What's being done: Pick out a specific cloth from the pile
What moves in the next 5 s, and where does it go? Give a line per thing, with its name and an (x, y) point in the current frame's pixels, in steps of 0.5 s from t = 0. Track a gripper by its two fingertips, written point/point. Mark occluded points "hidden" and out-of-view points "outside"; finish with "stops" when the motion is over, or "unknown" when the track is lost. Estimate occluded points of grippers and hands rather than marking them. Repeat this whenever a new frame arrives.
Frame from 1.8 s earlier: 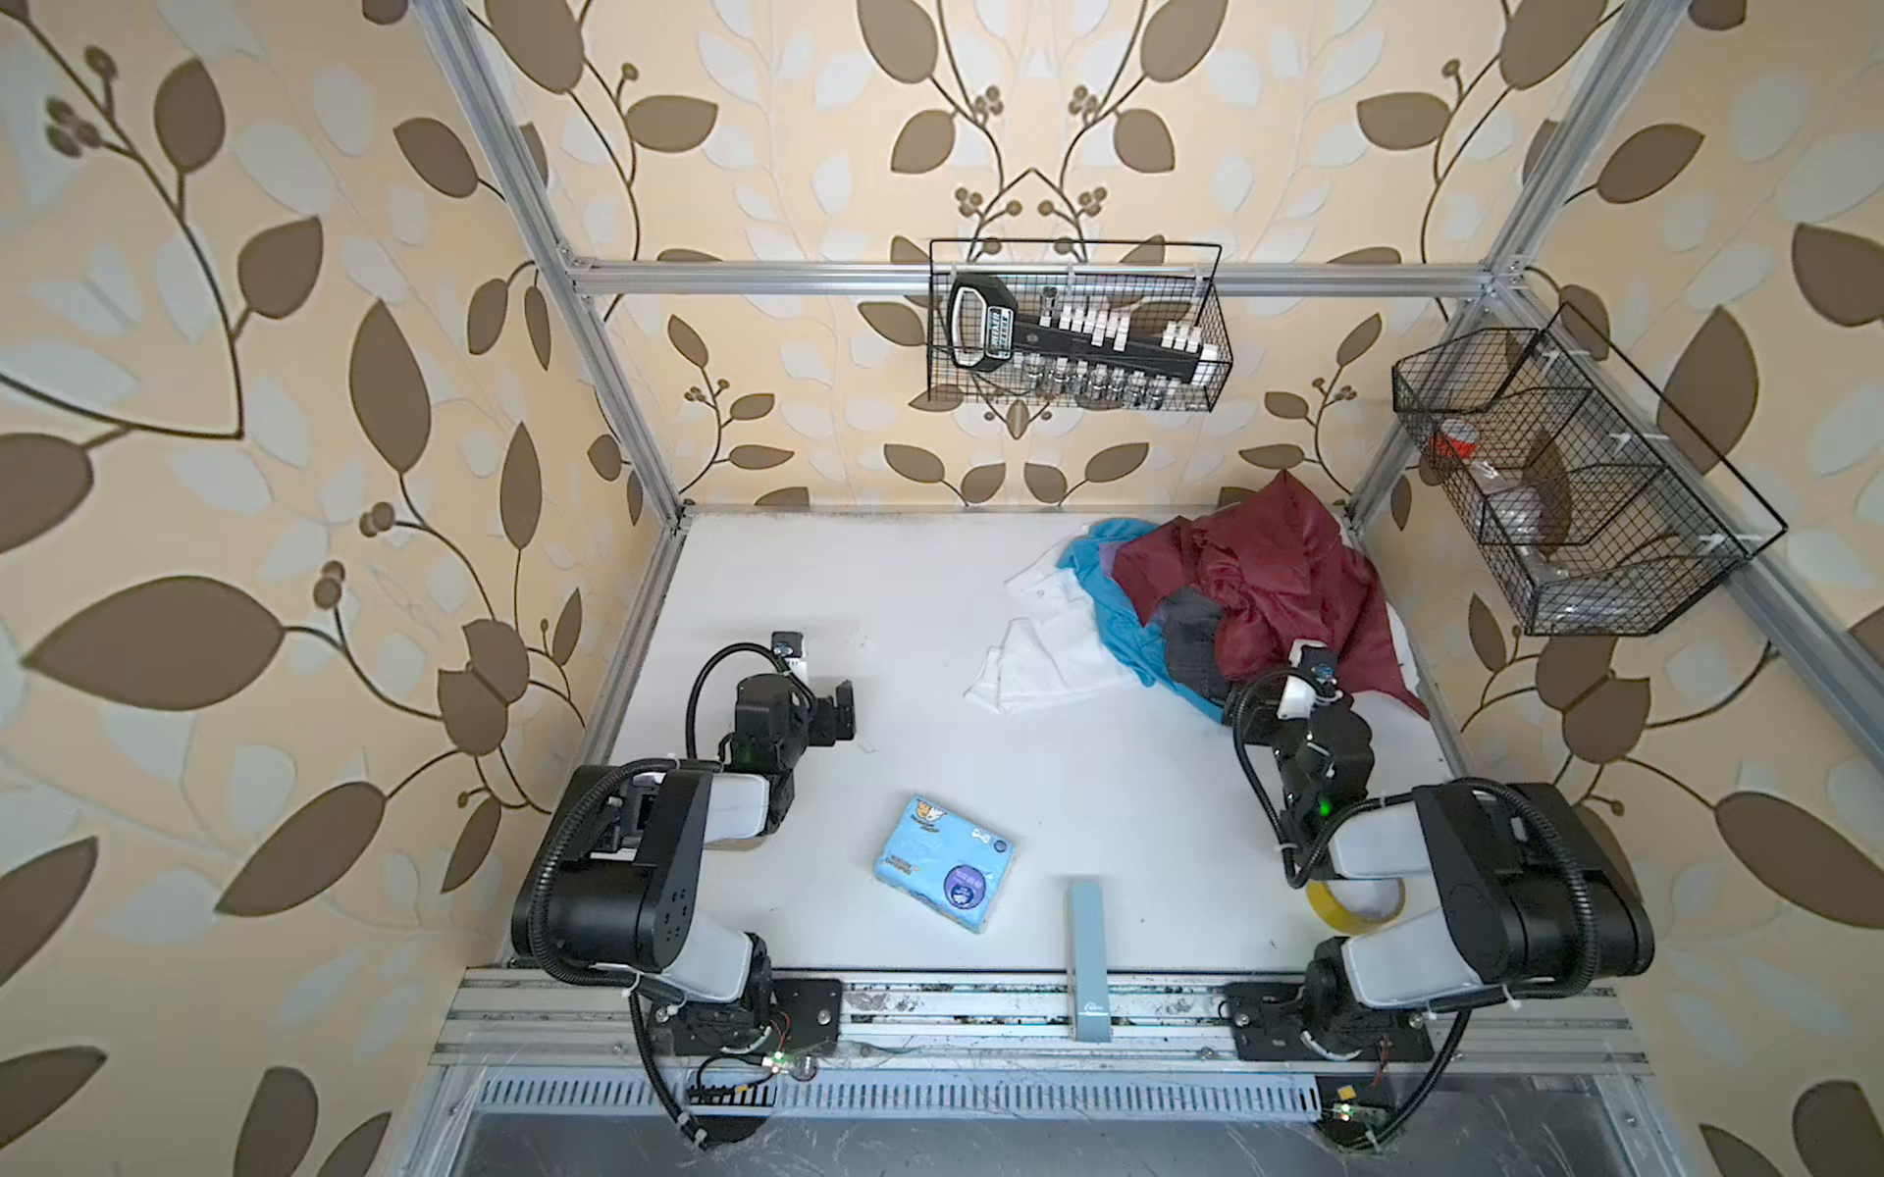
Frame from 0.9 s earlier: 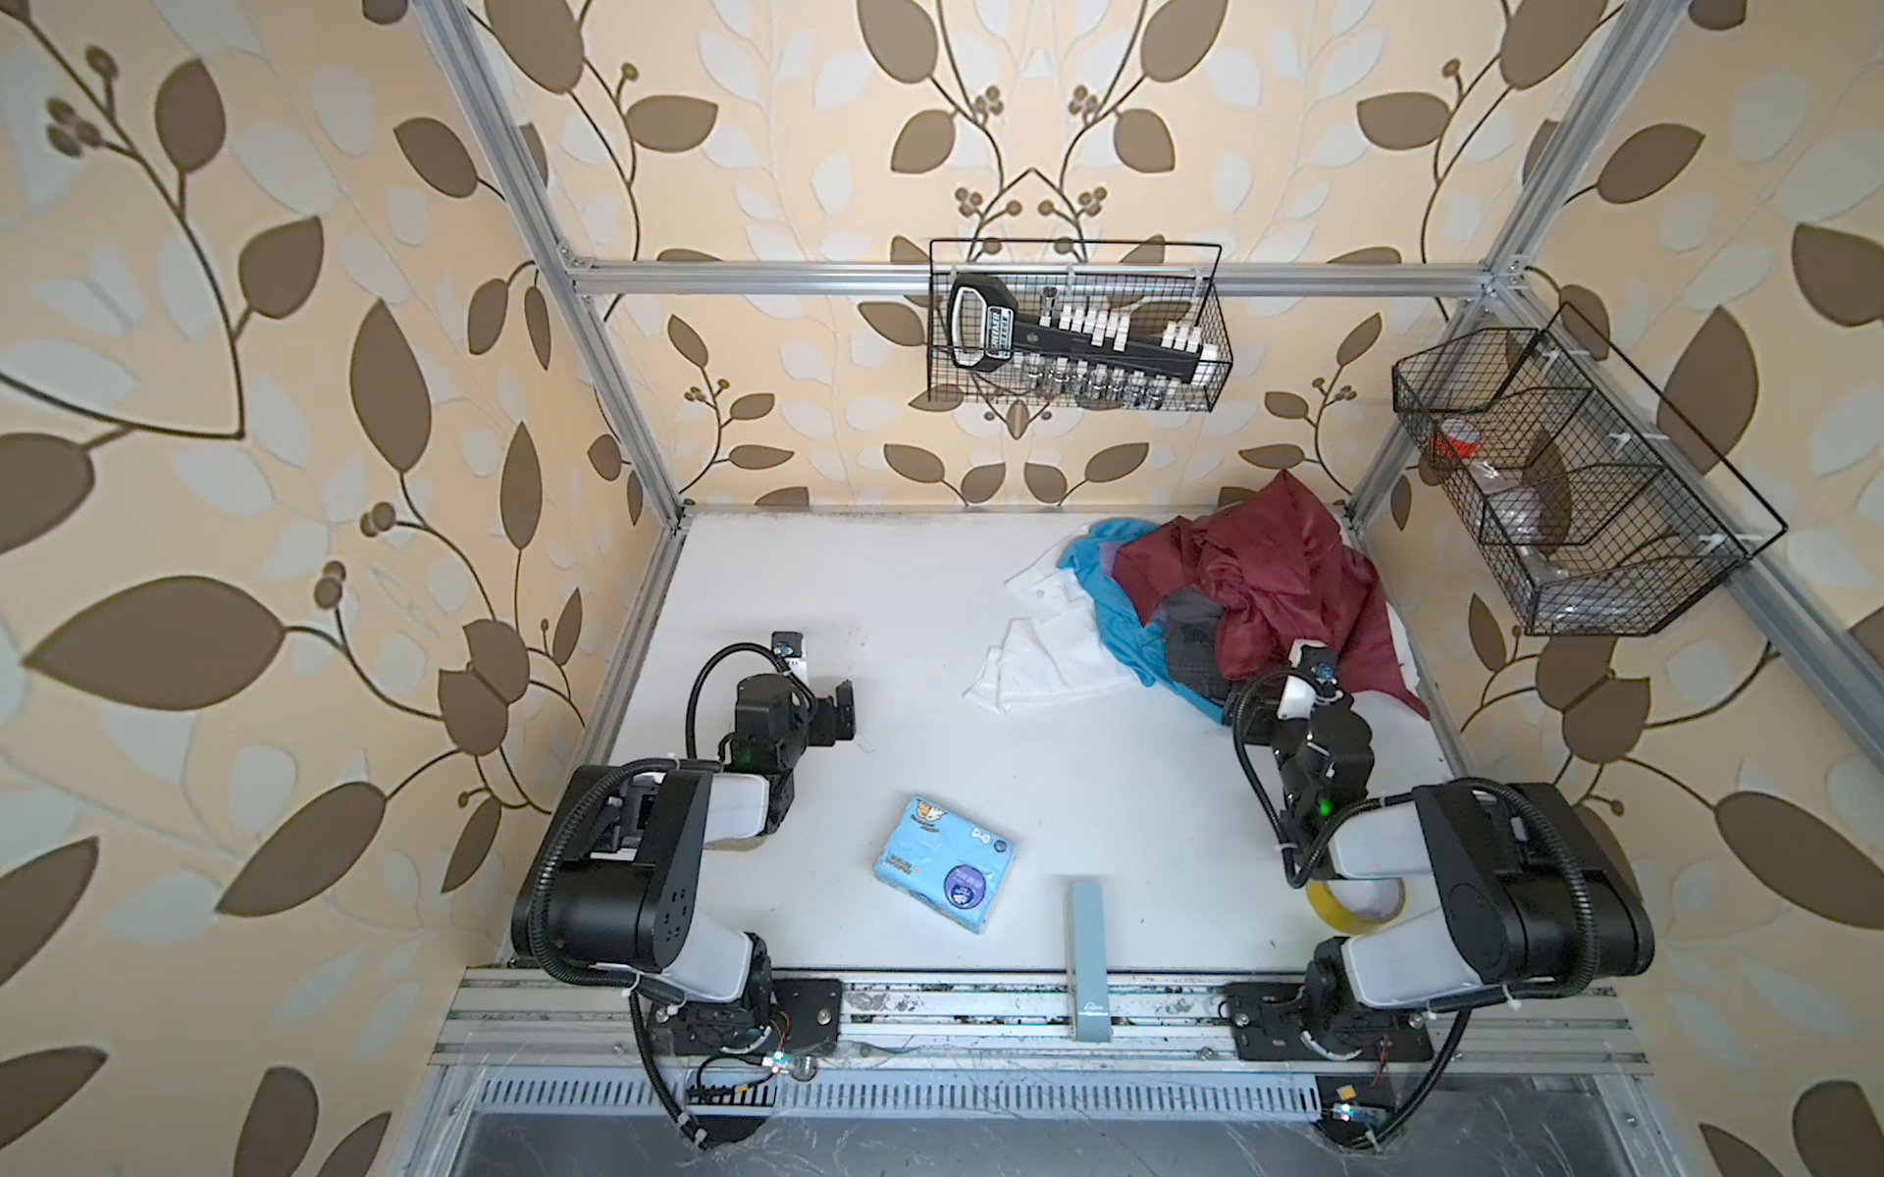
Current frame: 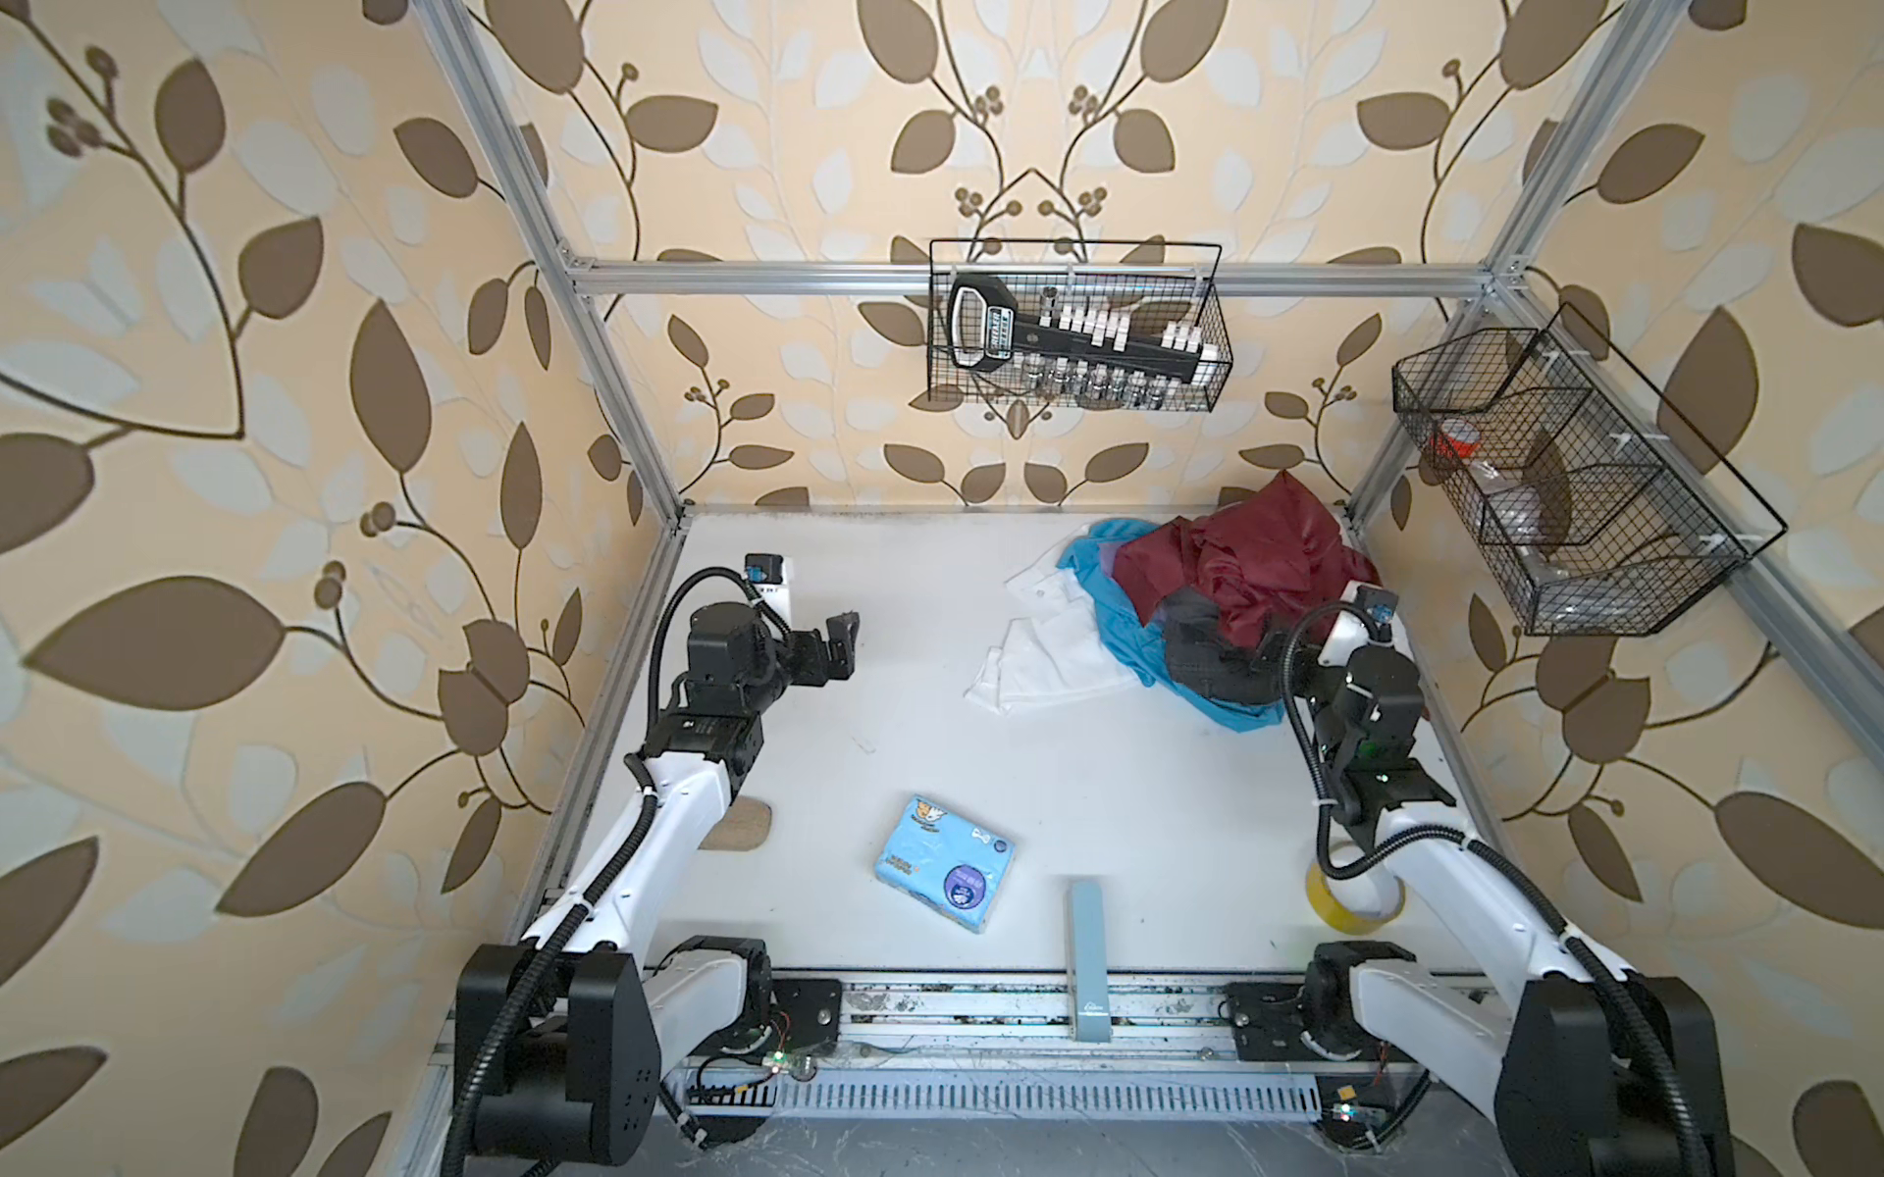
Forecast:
teal cloth: (1151, 621) (1143, 618) (1149, 622) (1154, 624) (1154, 624) (1154, 624) (1155, 624) (1158, 623) (1160, 616) (1161, 598) (1169, 543)
maroon cloth: (1260, 568) (1274, 579) (1273, 580) (1272, 580) (1272, 580) (1272, 580) (1272, 580) (1272, 581) (1276, 584) (1292, 590) (1334, 622)
dark grey cloth: (1216, 647) (1202, 645) (1203, 646) (1204, 647) (1204, 647) (1204, 647) (1204, 647) (1203, 646) (1203, 641) (1214, 627) (1258, 595)
white cloth: (1048, 639) (1048, 639) (1048, 639) (1048, 639) (1050, 640) (1054, 640) (1055, 639) (1058, 640) (1063, 642) (1073, 642) (1083, 625)
left gripper: (851, 636)/(854, 612) (953, 680)/(926, 662) (972, 692)/(937, 670) (983, 697)/(943, 674) stops
right gripper: (1272, 650)/(1284, 627) (1139, 634)/(1154, 610) (1111, 643)/(1127, 622) (1103, 653)/(1119, 633) (1112, 655)/(1125, 641) (1117, 652)/(1125, 644) (1121, 650)/(1127, 644) (1127, 646)/(1133, 640) (1136, 625)/(1142, 619) (1154, 576)/(1160, 570) (1195, 453)/(1198, 444)

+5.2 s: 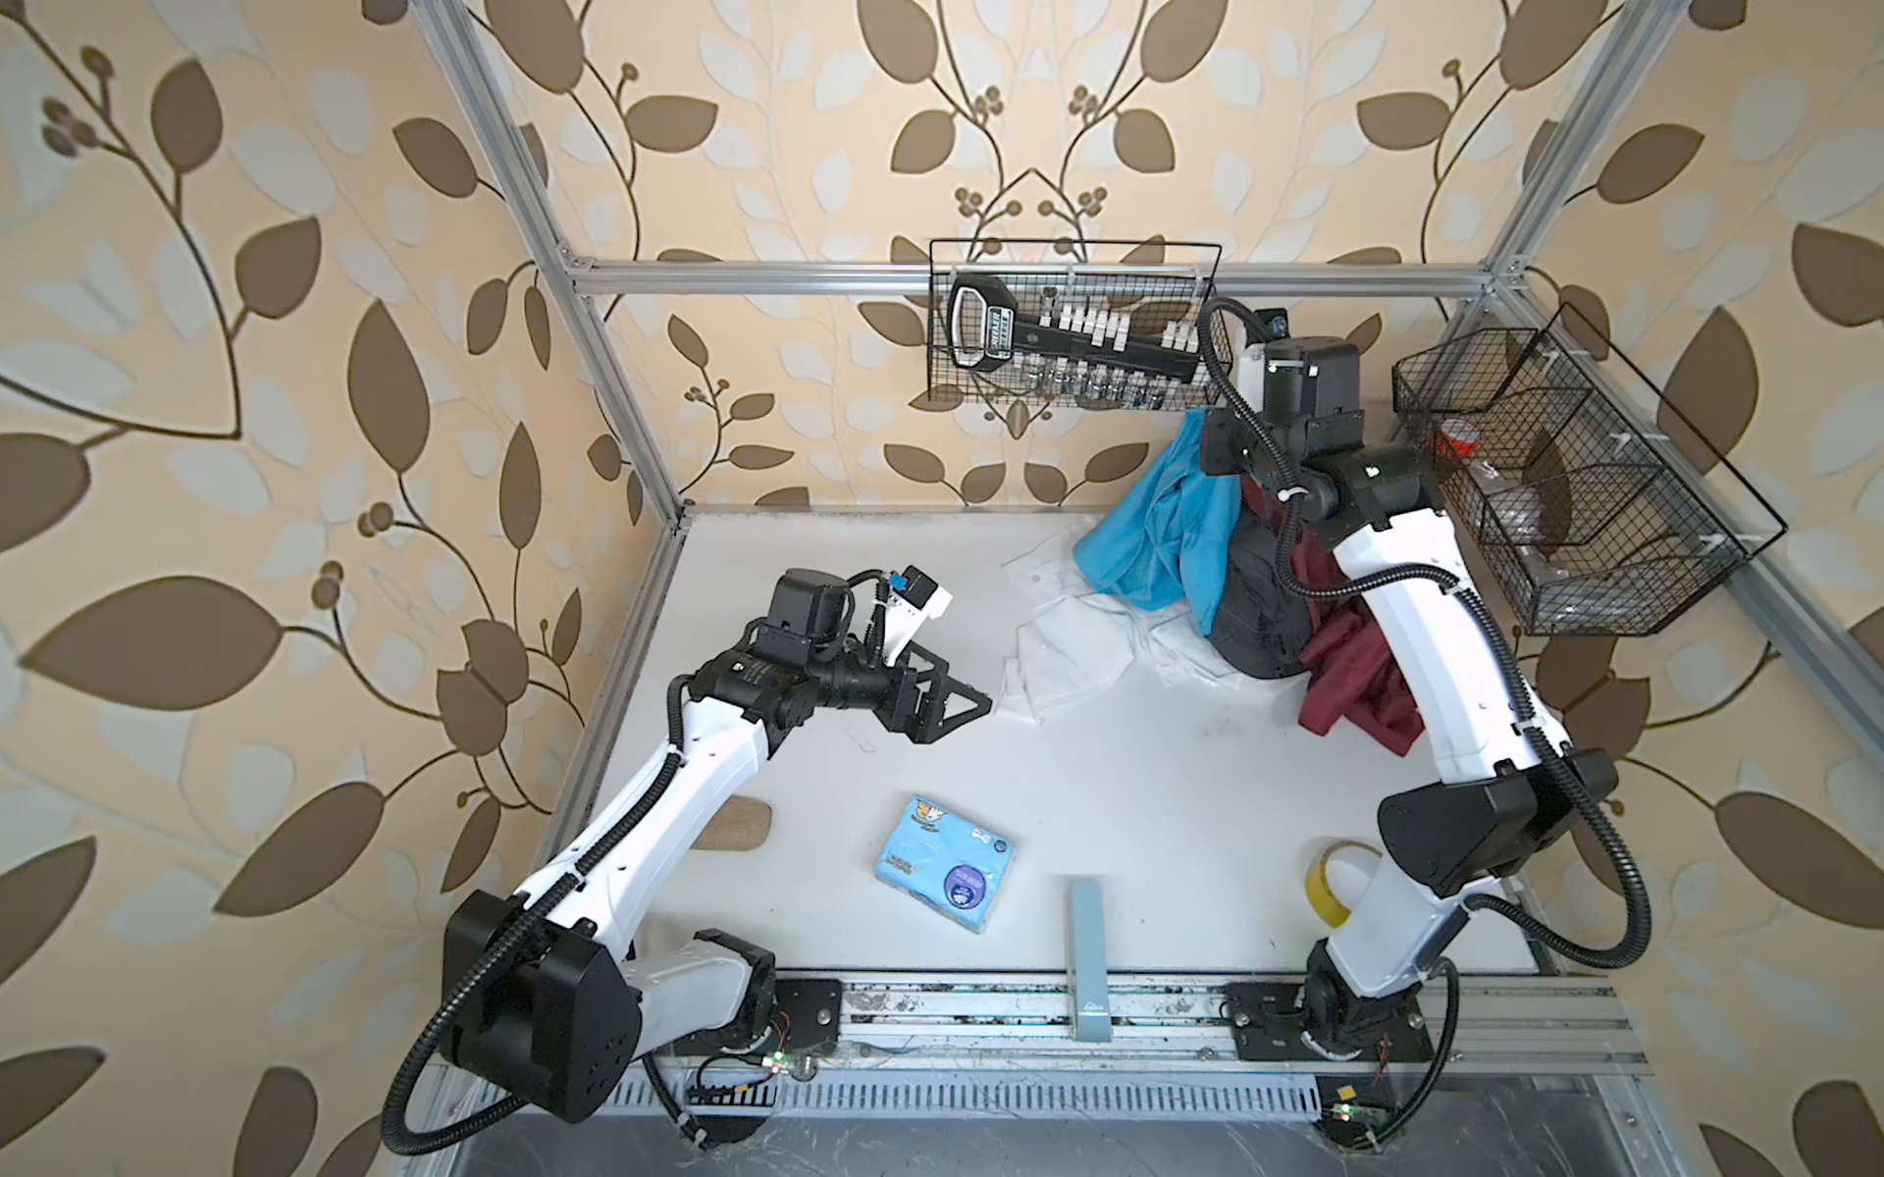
teal cloth: (1169, 527) (1169, 480) (1136, 418) (1018, 474) (878, 493) (880, 618) (873, 635) (864, 636) (829, 650) (801, 662) (795, 659)
dark grey cloth: (1260, 597) (1254, 612) (1225, 633) stops
left gripper: (992, 703)/(948, 665) (989, 700)/(945, 662) (977, 691)/(927, 650) stops
right gripper: (1204, 424)/(1207, 415) (1230, 330)/(1236, 321) (1251, 200)/(1257, 191) (1016, 254)/(1022, 245) (899, 340)/(904, 332) (889, 524)/(892, 518) (894, 602)/(897, 594) (892, 625)/(896, 616) (862, 647)/(863, 637) (839, 665)/(836, 638) (842, 656)/(833, 624)

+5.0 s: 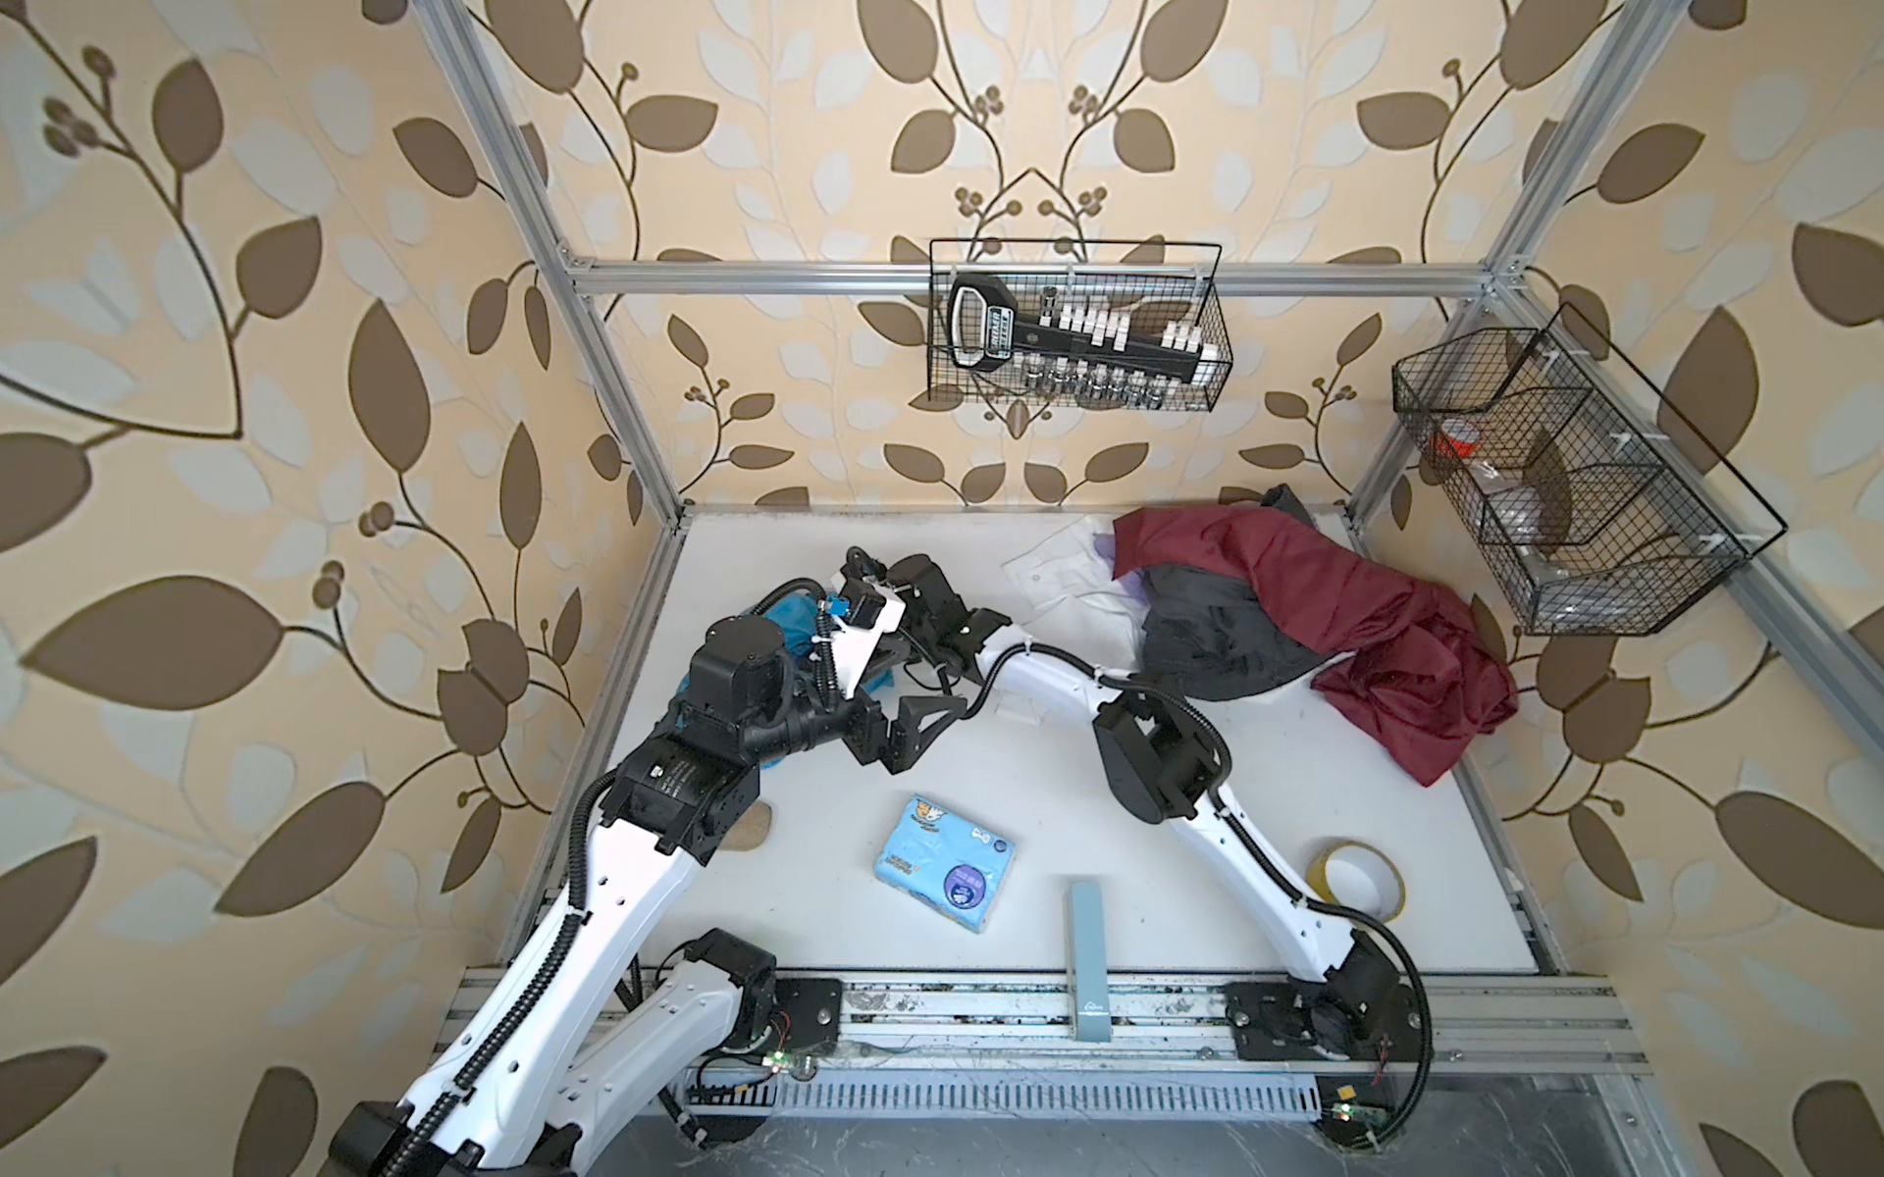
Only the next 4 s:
left gripper: (966, 706)/(913, 650) (966, 709)/(907, 653) (939, 671)/(892, 665) (859, 703)/(836, 686) (842, 700)/(830, 680) stops
right gripper: (842, 656)/(833, 624) (880, 647)/(874, 615) (1087, 653)/(1081, 624) (1236, 709)/(1248, 683) (1236, 712)/(1245, 689) (1233, 712)/(1242, 689) stops

